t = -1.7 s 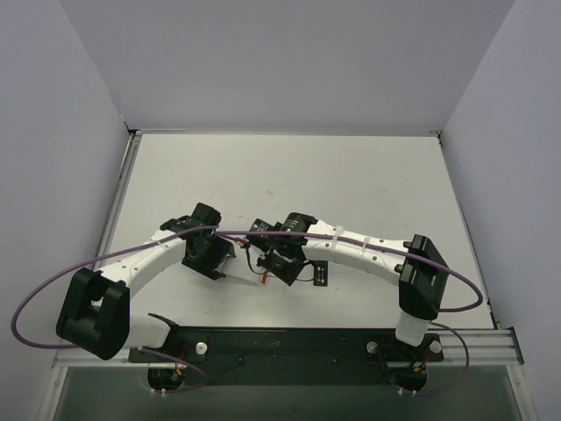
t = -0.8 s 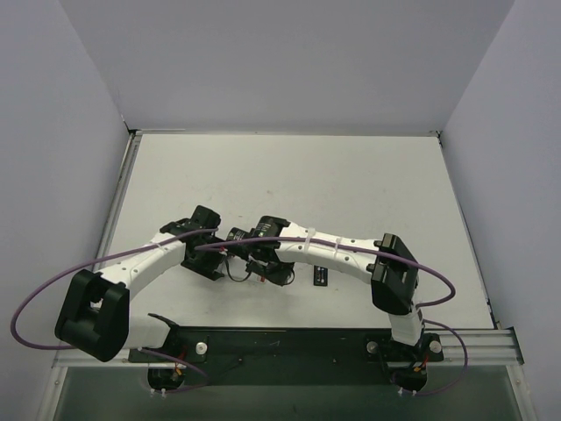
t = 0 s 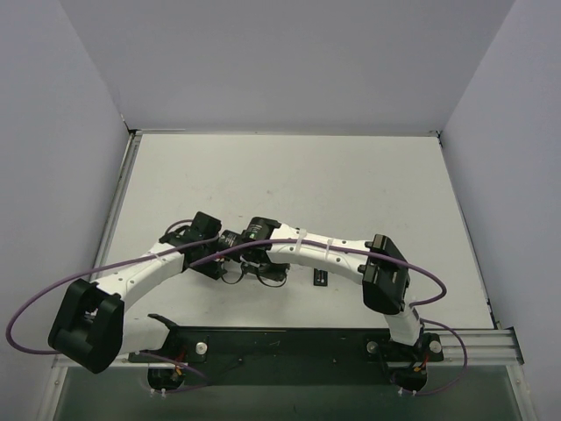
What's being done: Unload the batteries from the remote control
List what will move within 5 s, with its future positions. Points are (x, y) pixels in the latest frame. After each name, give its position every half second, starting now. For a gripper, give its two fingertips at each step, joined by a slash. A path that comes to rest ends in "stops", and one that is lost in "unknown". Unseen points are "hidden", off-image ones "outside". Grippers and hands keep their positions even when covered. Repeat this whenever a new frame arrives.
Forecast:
white remote control: (246, 272) (246, 272) (246, 272) (246, 272) (247, 272) (252, 271) (252, 271) (250, 272) (250, 270) (252, 245) (249, 236)
red battery: hidden hidden hidden hidden hidden hidden (270, 276) (267, 275) (266, 274) (266, 250) (264, 243)
robot's left gripper: (226, 271)/(235, 254) (227, 271)/(235, 254) (226, 271)/(234, 254) (233, 273)/(239, 255) (233, 273)/(239, 256) (233, 273)/(241, 257) (230, 275)/(239, 258) (229, 275)/(238, 259) (229, 272)/(238, 256) (229, 244)/(238, 231) (224, 230)/(237, 223)
robot's right gripper: (284, 274)/(286, 269) (286, 275)/(287, 270) (284, 273)/(285, 268) (274, 269)/(275, 264) (271, 266)/(273, 261) (270, 263)/(273, 259) (282, 280)/(285, 276) (293, 295)/(296, 291) (287, 288)/(290, 285) (287, 282)/(290, 279) (285, 270)/(288, 267)

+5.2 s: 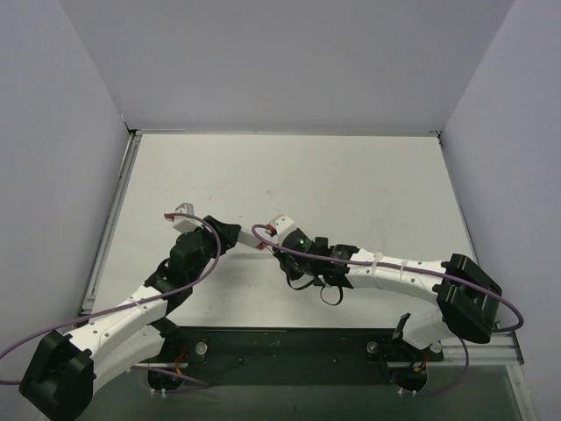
white remote control: (247, 238) (245, 238) (239, 236) (214, 238) (223, 255) (232, 271) (248, 267) stops
red battery: (262, 245) (268, 268) (261, 282) (259, 288) (267, 278) (275, 269) (280, 263) stops
thin clear screwdriver: hidden hidden (264, 279) (272, 301) (278, 290) (287, 271) (323, 252) (333, 252) (331, 260) (322, 256) (328, 259)
robot's left gripper: (225, 232)/(238, 225) (222, 234)/(235, 228) (211, 234)/(224, 222) (189, 238)/(200, 223) (199, 254)/(211, 239) (210, 265)/(224, 253) (228, 259)/(242, 248) (226, 252)/(246, 240) (260, 235)/(276, 229) (294, 237)/(302, 235) (309, 250)/(314, 247)
robot's right gripper: (283, 266)/(286, 263) (282, 264)/(285, 261) (270, 288)/(273, 284) (272, 307)/(276, 304) (281, 299)/(284, 297) (292, 283)/(296, 281) (325, 265)/(329, 263) (335, 264)/(340, 262) (333, 266)/(336, 263) stops

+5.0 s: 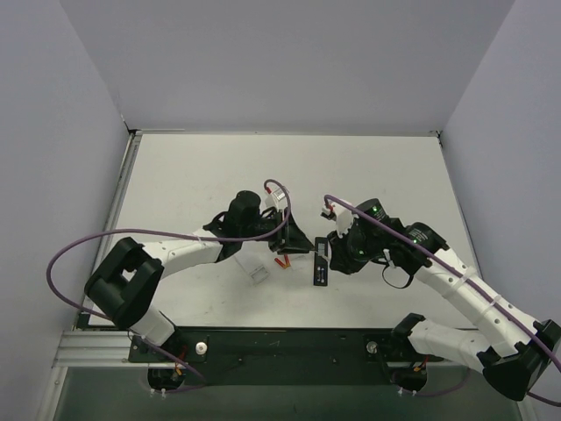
thin clear screwdriver: (328, 259) (330, 260) (330, 260) (329, 252) (330, 245) (331, 244) (332, 242) (337, 240) (337, 253) (337, 265) (338, 265)
robot's left gripper: (309, 250)/(314, 247) (319, 245)/(319, 245) (312, 248)/(312, 248) (312, 244)/(312, 244) (315, 237)/(315, 237) (316, 237)/(316, 237) (316, 235)/(316, 235) (315, 243)/(314, 233) (308, 237)/(315, 228) (297, 253)/(304, 248) (299, 254)/(304, 252)
robot's right gripper: (331, 266)/(334, 263) (333, 269)/(336, 266) (331, 267)/(340, 259) (327, 256)/(343, 247) (335, 245)/(351, 240) (336, 244)/(348, 242) (340, 239)/(345, 239) (344, 234)/(348, 232) (337, 252)/(340, 249) (332, 260)/(335, 256) (332, 261)/(335, 257)

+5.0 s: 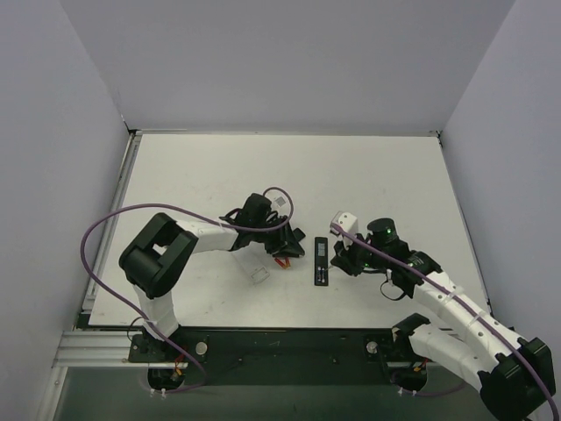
black battery: (319, 275) (311, 270) (311, 270) (311, 269) (311, 269) (308, 260) (305, 251) (303, 246) stops
robot's left gripper: (299, 255)/(304, 252) (303, 266)/(307, 265) (299, 269)/(303, 268) (300, 271)/(304, 270) (303, 272)/(304, 271) (304, 272)/(304, 272) (304, 273)/(304, 273) (303, 259)/(307, 258) (305, 264)/(309, 263) stops

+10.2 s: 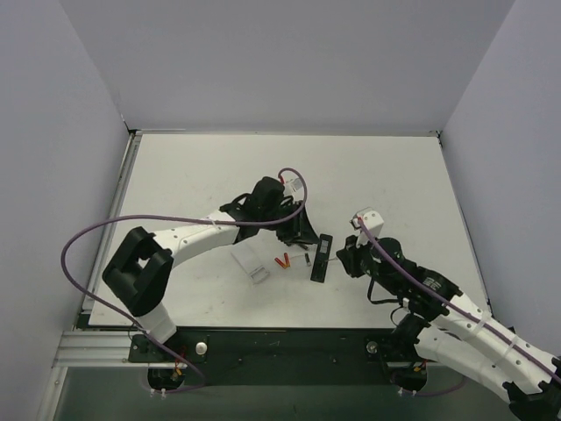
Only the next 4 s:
thin clear screwdriver: (345, 258) (355, 261) (356, 261) (345, 258) (338, 253) stops
robot's left gripper: (312, 241)/(318, 240) (246, 211)/(268, 209) (220, 236)/(240, 231) (224, 234)/(242, 232) (225, 234)/(242, 232) (227, 231)/(243, 230) (228, 223)/(242, 228) (225, 219)/(240, 227) (225, 219)/(239, 227)
robot's right gripper: (338, 252)/(343, 250) (355, 252)/(360, 252) (356, 252)/(361, 253) (346, 241)/(351, 243) (346, 235)/(357, 239) (329, 230)/(356, 232) (346, 245)/(378, 248) (357, 245)/(389, 249) (357, 243)/(390, 248)

